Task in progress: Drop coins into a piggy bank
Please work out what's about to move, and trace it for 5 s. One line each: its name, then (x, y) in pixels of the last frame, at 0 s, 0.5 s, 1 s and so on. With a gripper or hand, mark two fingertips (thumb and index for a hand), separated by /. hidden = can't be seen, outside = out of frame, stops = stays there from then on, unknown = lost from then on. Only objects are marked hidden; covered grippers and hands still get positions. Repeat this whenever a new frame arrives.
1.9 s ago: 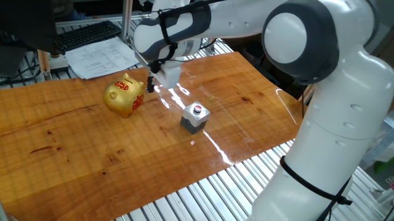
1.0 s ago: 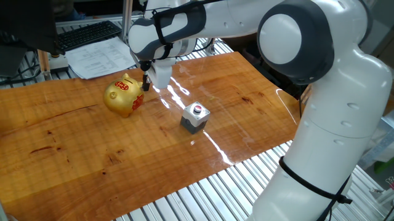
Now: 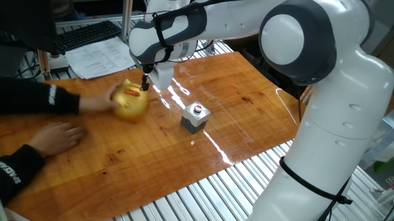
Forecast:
golden piggy bank: (130, 101) (137, 107) (139, 108) stops
human hand on the right: (119, 106)/(121, 84) (126, 117)/(123, 91) stops
gripper: (145, 89)/(145, 89) (143, 90)/(143, 90) (140, 90)/(140, 90) (140, 91)/(140, 91) (140, 92)/(140, 92) (139, 92)/(139, 92) (139, 92)/(139, 92) (139, 92)/(139, 92) (139, 92)/(139, 92) (139, 92)/(139, 92) (144, 97)/(133, 81)

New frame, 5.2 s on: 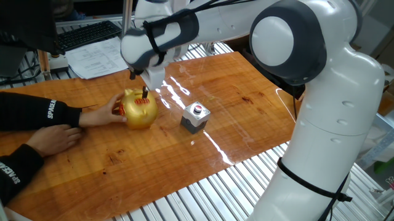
human hand on the right: (126, 120)/(124, 93) (126, 118)/(124, 93) (126, 117)/(124, 93) (91, 118)/(92, 99) (48, 120)/(51, 107) (22, 122)/(26, 111) outside outside outside outside outside
gripper: (143, 96)/(133, 80) (141, 88)/(129, 73) (143, 87)/(128, 73) (145, 86)/(126, 74) (146, 86)/(125, 75) (146, 86)/(125, 75) (146, 86)/(125, 75) (136, 81)/(136, 81) stops

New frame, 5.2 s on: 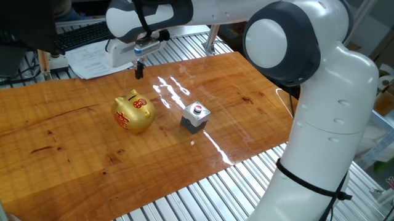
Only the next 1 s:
gripper: (139, 78)/(139, 78) (140, 77)/(140, 77) (146, 73)/(146, 73)

